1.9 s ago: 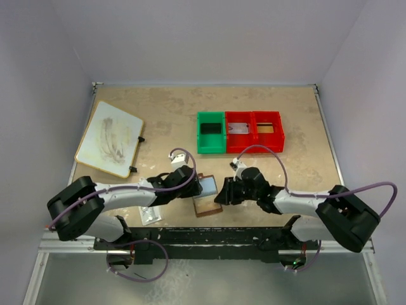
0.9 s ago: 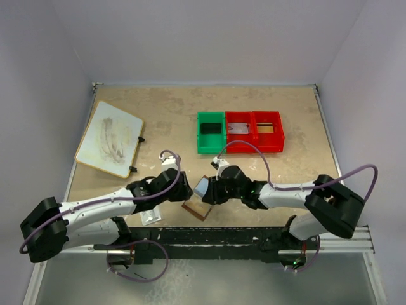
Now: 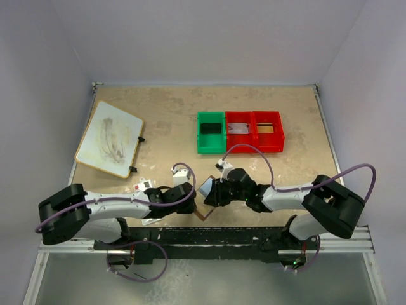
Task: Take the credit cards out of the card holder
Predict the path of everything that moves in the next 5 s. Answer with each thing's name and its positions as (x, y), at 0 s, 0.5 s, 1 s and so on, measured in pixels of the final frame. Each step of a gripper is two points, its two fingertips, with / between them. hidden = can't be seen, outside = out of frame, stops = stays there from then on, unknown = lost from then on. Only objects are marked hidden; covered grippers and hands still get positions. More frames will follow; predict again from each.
brown card holder with blue inner sleeves: (203, 198) (207, 198) (211, 198) (213, 198) (213, 198) (215, 200) (216, 202) (214, 202) stops
robot's right gripper: (204, 202)/(207, 201) (209, 200)/(209, 199) (210, 199)/(212, 198) (211, 197)/(215, 196) (210, 200)/(213, 199) (211, 199)/(213, 198) (213, 200)/(213, 200) (214, 199)/(214, 199) (212, 200)/(214, 199) (210, 200)/(212, 199) (206, 201)/(208, 201)

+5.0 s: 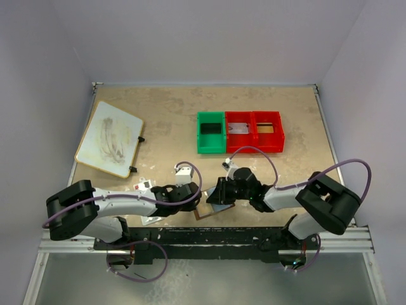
robot's left gripper: (192, 202)/(194, 202) (190, 202)/(192, 202) (192, 203)/(195, 203) (194, 204)/(197, 204) (200, 202)/(201, 202) stops
robot's right gripper: (206, 201)/(209, 201) (208, 199)/(211, 199) (209, 198)/(211, 199) (211, 200)/(214, 200) (210, 200)/(213, 200) (211, 200)/(214, 201) (211, 200)/(213, 201) (213, 203)/(213, 203) (216, 201)/(218, 202) (211, 203)/(213, 204) (209, 202)/(211, 202)

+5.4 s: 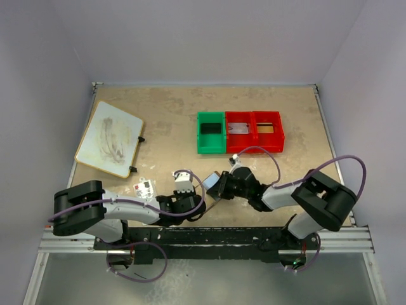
robot's right gripper: (206, 193)/(207, 193) (206, 192)/(206, 192) (212, 197)/(212, 197) (211, 200)/(214, 200) (212, 200)/(214, 201) (212, 199)/(212, 199) (216, 195)/(217, 195) (210, 198)/(213, 198) (209, 197)/(210, 197) stops

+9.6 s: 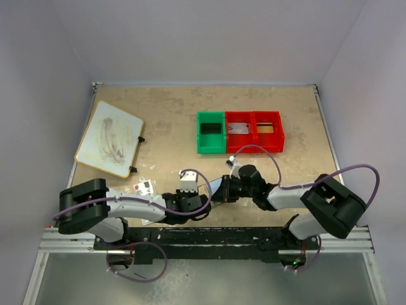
brown card holder with blue inner sleeves: (213, 194) (211, 196) (210, 196) (211, 196) (210, 195) (208, 194) (211, 197) (212, 198) (212, 199) (211, 202) (210, 206)
robot's left gripper: (195, 202)/(196, 202) (187, 193)/(189, 193) (195, 198)/(196, 198) stops
robot's right gripper: (210, 198)/(211, 198) (210, 193)/(212, 192) (208, 195)/(211, 195) (207, 195)/(211, 195) (206, 196)/(208, 195) (206, 194)/(206, 194) (209, 196)/(209, 196) (210, 200)/(211, 199) (209, 205)/(210, 205) (208, 205)/(210, 206) (204, 208)/(205, 209)

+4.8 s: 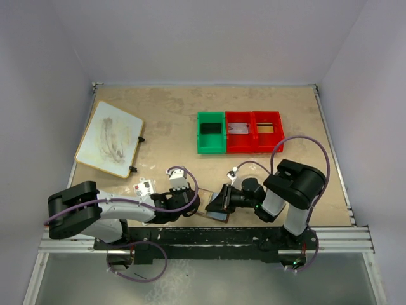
brown card holder with blue inner sleeves: (211, 205) (209, 207) (207, 208) (206, 207) (203, 202) (201, 197) (201, 195) stops
robot's left gripper: (195, 200)/(196, 200) (193, 199)/(194, 199) (193, 198)/(194, 198) (192, 198)/(192, 198) (187, 198)/(188, 198) (185, 198)/(186, 198) (188, 201)/(189, 201) (191, 203)/(192, 203) stops
robot's right gripper: (205, 208)/(206, 208) (201, 207)/(202, 208) (200, 205)/(202, 206) (199, 204)/(200, 205) (198, 199)/(199, 200) (197, 199)/(197, 199) (202, 196)/(202, 196) (207, 193)/(208, 193) (201, 197)/(204, 197) stops

